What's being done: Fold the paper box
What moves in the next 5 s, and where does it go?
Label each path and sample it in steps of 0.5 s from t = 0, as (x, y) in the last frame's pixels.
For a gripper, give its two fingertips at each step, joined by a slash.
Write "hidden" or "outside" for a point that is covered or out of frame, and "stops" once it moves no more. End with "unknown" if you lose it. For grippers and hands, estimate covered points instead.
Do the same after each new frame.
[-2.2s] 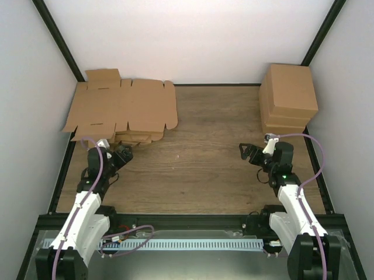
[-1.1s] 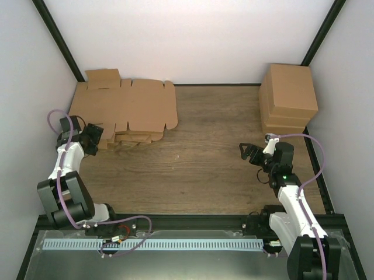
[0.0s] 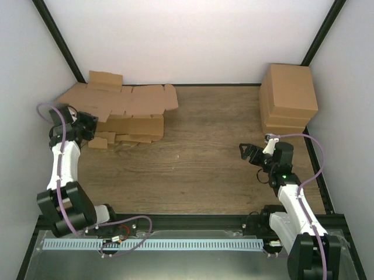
brown cardboard box blank: (118, 100) (134, 111) (153, 127) (164, 135) (164, 135) (164, 135) (164, 135) (176, 136) (187, 141) (193, 144) (193, 145)
robot's left gripper: (96, 118)/(96, 117) (124, 126)/(124, 126) (137, 160)/(139, 154) (113, 142)/(129, 126) (114, 123)/(135, 116) (108, 116)/(124, 111) (115, 118)/(125, 113) (127, 117)/(129, 116) (139, 125)/(140, 125) (138, 137)/(149, 137) (129, 141)/(147, 136)
robot's right gripper: (240, 145)/(256, 150) (238, 142)/(252, 149) (232, 139)/(244, 149) (227, 144)/(239, 154) (220, 149)/(232, 157) (219, 148)/(231, 154) (219, 147)/(231, 154) (220, 148)/(231, 154) (225, 147)/(240, 154) (235, 137)/(253, 144) (235, 132)/(253, 139)

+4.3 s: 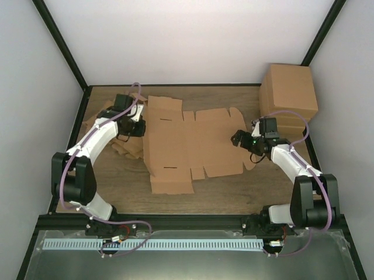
brown cardboard box blank: (193, 144) (193, 145) (192, 145) (192, 145) (192, 145) (193, 146) (191, 151) (189, 155) (189, 153) (192, 156) (196, 159)
robot's left gripper: (142, 131)/(143, 131) (128, 141)/(147, 138) (135, 141)/(149, 137) (135, 139)/(149, 135) (139, 140)/(147, 138) (144, 132)/(145, 132) (148, 127)/(148, 127) (154, 122)/(154, 122) (171, 113)/(171, 113) (187, 114)/(187, 114) (194, 117)/(195, 117)
robot's right gripper: (231, 138)/(249, 146) (235, 135)/(253, 142) (236, 134)/(253, 142) (240, 136)/(257, 145) (238, 139)/(254, 148) (236, 141)/(252, 149) (238, 140)/(254, 148) (230, 145)/(241, 151) (226, 165)/(227, 165) (216, 176)/(216, 176) (205, 175)/(205, 175)

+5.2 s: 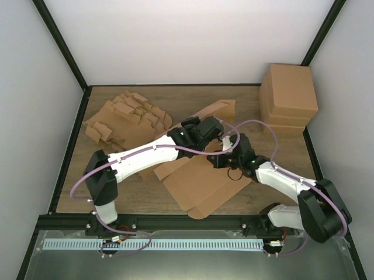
robot's right gripper: (208, 157)/(208, 157) (221, 140)/(232, 140) (218, 140)/(229, 141) (216, 137)/(230, 136) (217, 137)/(231, 134) (217, 137)/(228, 133) (212, 143)/(223, 136) (206, 141)/(219, 134) (202, 142)/(215, 134) (200, 143)/(214, 133) (199, 140)/(211, 129)

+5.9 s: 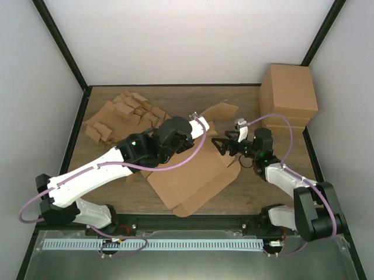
brown cardboard box blank: (188, 160) (188, 159) (188, 159) (188, 159) (188, 159) (186, 162) (195, 167) (199, 179) stops
robot's left gripper: (187, 122)/(188, 123) (188, 123)/(188, 123) (188, 123)/(188, 123) (188, 121)/(188, 122) (188, 121)/(189, 121) (188, 124)/(188, 124) (195, 128)/(195, 128) (196, 139)/(196, 139) (195, 141)/(196, 141) (197, 143)/(197, 143) (199, 146)/(199, 146)
robot's right gripper: (213, 139)/(226, 132) (212, 134)/(222, 127) (209, 131)/(216, 123) (202, 135)/(207, 127) (201, 136)/(206, 130) (205, 133)/(205, 132) (214, 140)/(214, 140) (217, 149)/(219, 148) (214, 141)/(222, 139) (217, 133)/(227, 137) (213, 134)/(216, 139)

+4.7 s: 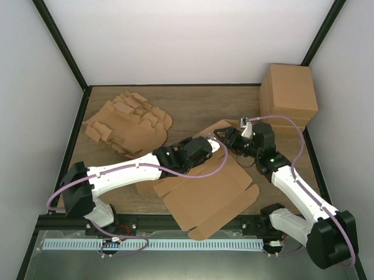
robot's left gripper: (198, 144)/(198, 144) (199, 146)/(200, 148) (199, 140)/(212, 161) (189, 133)/(202, 146) (194, 140)/(203, 151) (194, 140)/(202, 150) (194, 140)/(202, 150) (195, 140)/(202, 150) (196, 142)/(204, 152) stops
robot's right gripper: (215, 131)/(222, 138) (214, 136)/(215, 137) (214, 139)/(214, 139) (214, 139)/(214, 139) (214, 139)/(214, 139) (216, 140)/(218, 143) (226, 120)/(233, 121) (224, 136)/(224, 136) (219, 137)/(219, 137) (221, 140)/(221, 140) (230, 142)/(231, 142)

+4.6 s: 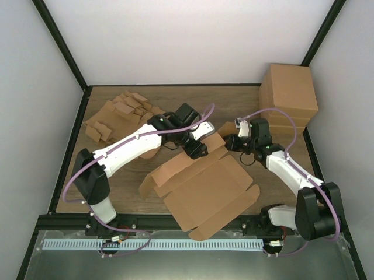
robot's right gripper: (221, 140)/(221, 140) (230, 143)/(231, 144) (232, 149)/(232, 149) (227, 149)/(227, 149) (220, 149)/(220, 149) (219, 151)/(220, 151) (225, 143)/(228, 143) (229, 138)/(245, 136) (230, 133)/(246, 126) (230, 127)/(240, 119) (232, 123)/(247, 113)

